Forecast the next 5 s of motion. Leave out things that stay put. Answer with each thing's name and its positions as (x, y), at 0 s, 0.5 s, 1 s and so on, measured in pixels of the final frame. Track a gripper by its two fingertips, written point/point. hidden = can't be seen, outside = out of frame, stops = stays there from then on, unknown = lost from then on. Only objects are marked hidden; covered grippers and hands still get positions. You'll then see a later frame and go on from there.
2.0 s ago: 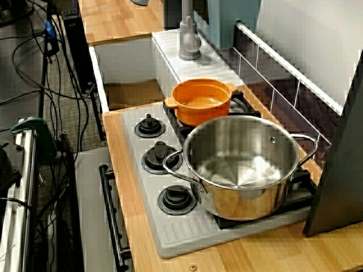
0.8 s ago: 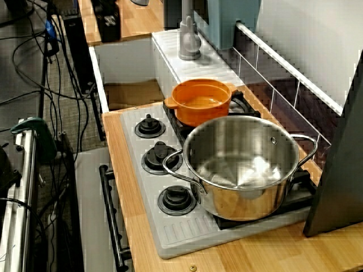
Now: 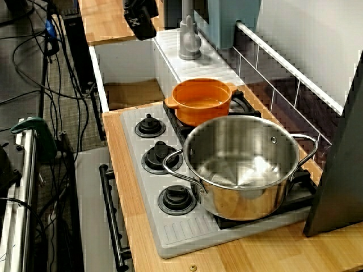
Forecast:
black robot gripper: (147, 38)/(150, 16) (148, 38)/(151, 17) (158, 41)/(161, 20) (182, 54)/(187, 32) (201, 63)/(206, 42) (204, 71)/(210, 50) (207, 79)/(213, 58) (213, 87)/(218, 66) (210, 92)/(216, 71) (208, 94)/(213, 74) (208, 92)/(212, 78)

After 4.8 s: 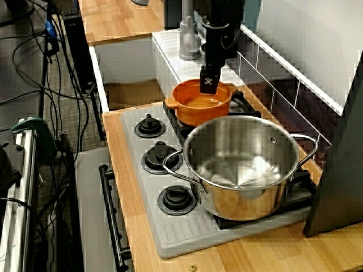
small orange pot: (201, 102) (206, 104) (200, 105) (188, 92) (183, 82) (182, 77) (196, 87) (202, 94) (197, 100) stops
black robot gripper: (208, 94)/(213, 75) (209, 90)/(211, 83) (203, 88)/(204, 84) (191, 73)/(192, 69) (185, 63)/(187, 59) (184, 58)/(185, 54) (198, 68)/(199, 64) (205, 75)/(206, 71) (200, 78)/(202, 72) (198, 83)/(204, 67) (195, 87)/(201, 69)

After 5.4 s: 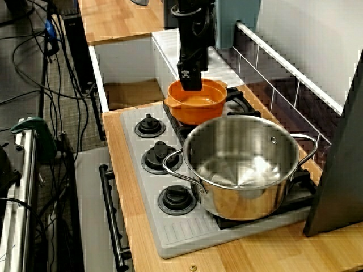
small orange pot: (197, 102) (197, 102) (197, 102) (197, 102) (197, 102) (197, 102) (197, 102) (197, 102) (197, 102) (196, 98) (195, 93)
black robot gripper: (193, 90)/(200, 70) (192, 100)/(199, 80) (190, 103)/(197, 83) (191, 106)/(197, 84) (192, 108)/(197, 86) (195, 111)/(198, 89) (198, 115)/(201, 93) (200, 120)/(203, 98) (201, 124)/(204, 103) (200, 121)/(202, 104) (197, 112)/(199, 102)

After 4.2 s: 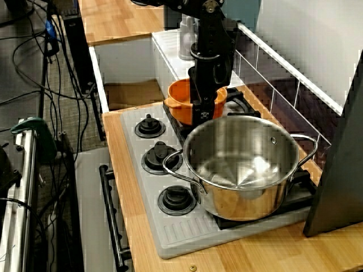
small orange pot: (197, 102) (196, 96) (194, 90) (195, 84) (198, 77) (201, 70) (206, 58) (210, 54) (215, 49) (223, 45) (220, 45)
black robot gripper: (201, 126)/(204, 105) (199, 117)/(201, 104) (196, 109)/(197, 102) (194, 101)/(195, 97) (193, 94)/(195, 90) (192, 87)/(194, 83) (190, 76)/(194, 74) (190, 71)/(195, 68) (192, 65)/(197, 63) (196, 62)/(200, 59) (193, 61)/(198, 58)

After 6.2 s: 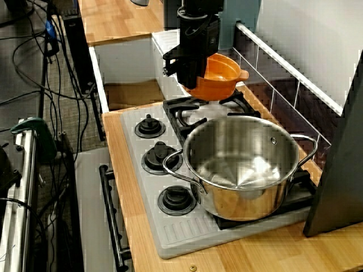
small orange pot: (210, 76) (205, 91) (198, 101) (196, 102) (196, 102) (196, 102) (196, 102) (196, 102) (196, 102) (196, 102) (195, 105)
black robot gripper: (187, 88)/(192, 86) (183, 99)/(190, 96) (178, 106)/(194, 95) (172, 100)/(193, 85) (172, 78)/(189, 60) (179, 73)/(188, 53) (185, 81)/(191, 61) (191, 89)/(195, 69) (194, 96)/(195, 75) (192, 101)/(189, 80) (190, 104)/(188, 83)

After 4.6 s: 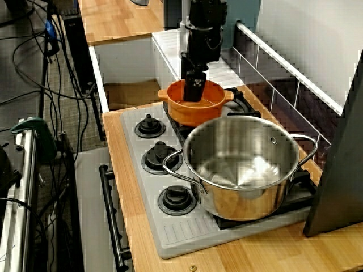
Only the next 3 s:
small orange pot: (196, 102) (194, 106) (190, 110) (185, 103) (186, 93) (187, 84) (186, 79)
black robot gripper: (191, 101)/(188, 80) (189, 103)/(188, 85) (187, 98)/(187, 92) (183, 91)/(184, 86) (187, 81)/(189, 77) (192, 71)/(195, 67) (196, 67)/(200, 63)

